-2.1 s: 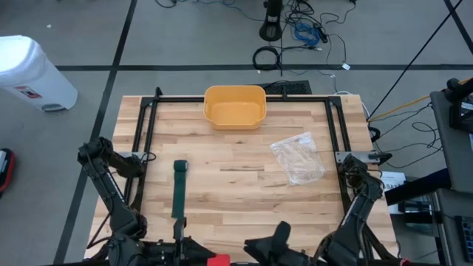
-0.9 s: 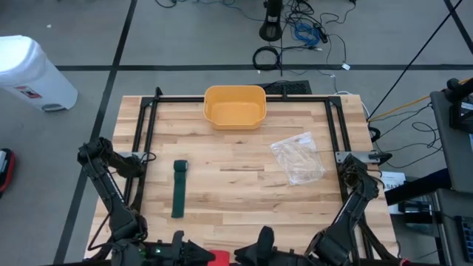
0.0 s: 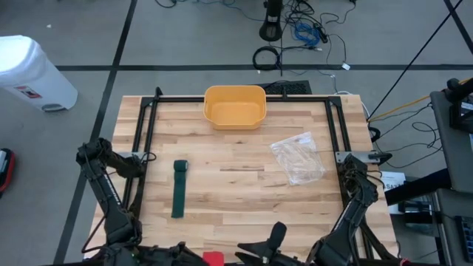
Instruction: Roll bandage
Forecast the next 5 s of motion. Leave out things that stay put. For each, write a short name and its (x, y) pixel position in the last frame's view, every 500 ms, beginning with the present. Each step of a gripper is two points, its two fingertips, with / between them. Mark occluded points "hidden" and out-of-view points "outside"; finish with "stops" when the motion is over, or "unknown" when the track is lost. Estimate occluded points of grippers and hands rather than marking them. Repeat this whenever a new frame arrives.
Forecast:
robot's left gripper: outside/(209, 265) (208, 265)/(209, 262) outside outside outside outside outside outside outside outside outside/(206, 265)
robot's right gripper: (237, 252)/(239, 246) (228, 247)/(229, 242) (238, 231)/(239, 227) (264, 214)/(264, 208) (290, 239)/(291, 234) (274, 238)/(276, 233) (238, 245)/(238, 240) (235, 247)/(235, 238) (227, 262)/(225, 246) (224, 258)/(222, 242) (221, 256)/(219, 240)

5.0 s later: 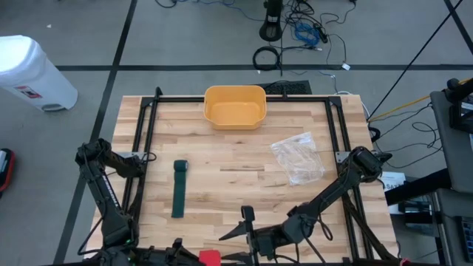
red bandage: (210, 260) (214, 256) (214, 256) (214, 256) (219, 257) (224, 259) (226, 253) (228, 246) (229, 242) (231, 245) (234, 248)
robot's left gripper: outside/(206, 265) (211, 262)/(211, 259) (211, 261)/(212, 258) (211, 260)/(212, 259) (211, 261)/(212, 259) outside outside (213, 259)/(212, 256) (219, 254)/(218, 249) (221, 250)/(220, 245) (222, 255)/(221, 250)
robot's right gripper: (221, 256)/(219, 240) (221, 257)/(218, 241) (220, 255)/(219, 245) (219, 250)/(219, 249) (220, 251)/(219, 249) (227, 251)/(227, 249) (232, 243)/(232, 242) (234, 234)/(234, 233) (234, 235)/(234, 233) (236, 238)/(236, 236) (241, 243)/(241, 241)

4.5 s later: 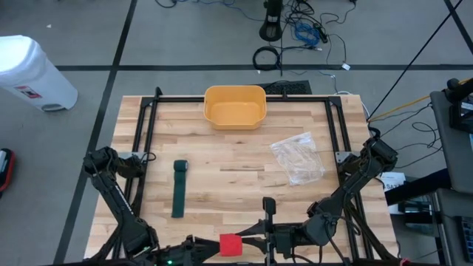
red bandage: (231, 245) (234, 248) (237, 251) (237, 252) (237, 252) (236, 251) (236, 251) (236, 250) (235, 251) (235, 252) (230, 248)
robot's left gripper: (221, 250)/(220, 245) (222, 255)/(221, 250) (223, 254)/(222, 246) (223, 255)/(222, 246) (227, 254)/(225, 244) (229, 252)/(227, 243) (229, 254)/(228, 248) (229, 255)/(228, 250) (229, 253)/(229, 252) (228, 261)/(228, 261) (227, 265)/(227, 265)

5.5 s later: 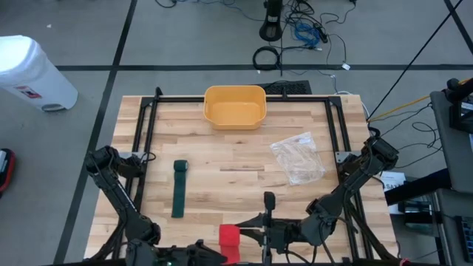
red bandage: (229, 243) (228, 235) (229, 235) (231, 235) (230, 235) (231, 239) (233, 244) (235, 247) (239, 249) (247, 255) (250, 257)
robot's left gripper: (226, 261)/(227, 261) (226, 247)/(226, 247) (226, 246)/(226, 246) (229, 240)/(229, 240) (229, 240)/(229, 240) (228, 238)/(229, 239) (228, 237)/(229, 238) (223, 246)/(225, 247) (214, 236)/(217, 242) (214, 231)/(217, 238) outside
robot's right gripper: (235, 228)/(235, 226) (233, 224)/(233, 223) (233, 225)/(233, 224) (237, 232)/(237, 230) (236, 230)/(236, 229) (237, 233)/(237, 231) (238, 239)/(238, 237) (239, 240)/(239, 238) (244, 242)/(244, 241) (252, 252)/(252, 251) (256, 257)/(256, 256)

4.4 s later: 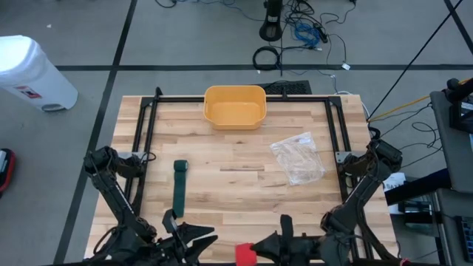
red bandage: (246, 255) (250, 257) (253, 258) (256, 260) (258, 261) (258, 260) (259, 259) (263, 260) stops
robot's left gripper: (213, 230)/(217, 237) (214, 262)/outside (221, 252)/(222, 261) (232, 244)/(232, 252) (239, 245)/(239, 254) (240, 246)/(240, 255) (240, 241)/(241, 250) (245, 239)/(246, 248) (248, 236)/(250, 252) (247, 246)/(248, 263) (254, 235)/(255, 251)
robot's right gripper: (251, 250)/(251, 249) (256, 257)/(256, 256) (257, 252)/(257, 251) (263, 262)/(263, 261) (265, 265)/(265, 264) (264, 263)/(264, 263) (266, 264)/(266, 265) outside stops

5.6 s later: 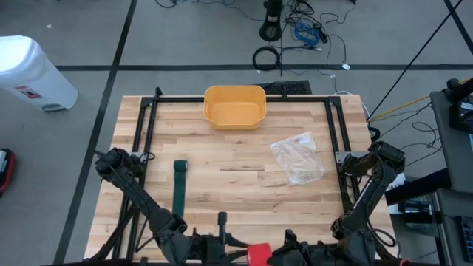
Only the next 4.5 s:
red bandage: (259, 256) (256, 256) (253, 253) (252, 252) (252, 251) (252, 250) (251, 248) (252, 251) (254, 257) (256, 261)
robot's left gripper: (255, 248)/(255, 251) (249, 262)/(249, 262) (247, 263)/(247, 264) (247, 264)/(247, 265) (247, 259)/outside (247, 263)/outside (247, 262)/outside (231, 261)/outside (238, 246)/(239, 257) (239, 247)/(240, 258)
robot's right gripper: (267, 259)/(267, 260) (264, 256)/(264, 257) (259, 253)/(260, 254) (258, 251)/(259, 252) (258, 251)/(259, 252) (258, 251)/(258, 252) (258, 251)/(258, 252) (259, 254)/(260, 255) (261, 258)/(261, 259) (263, 265)/outside

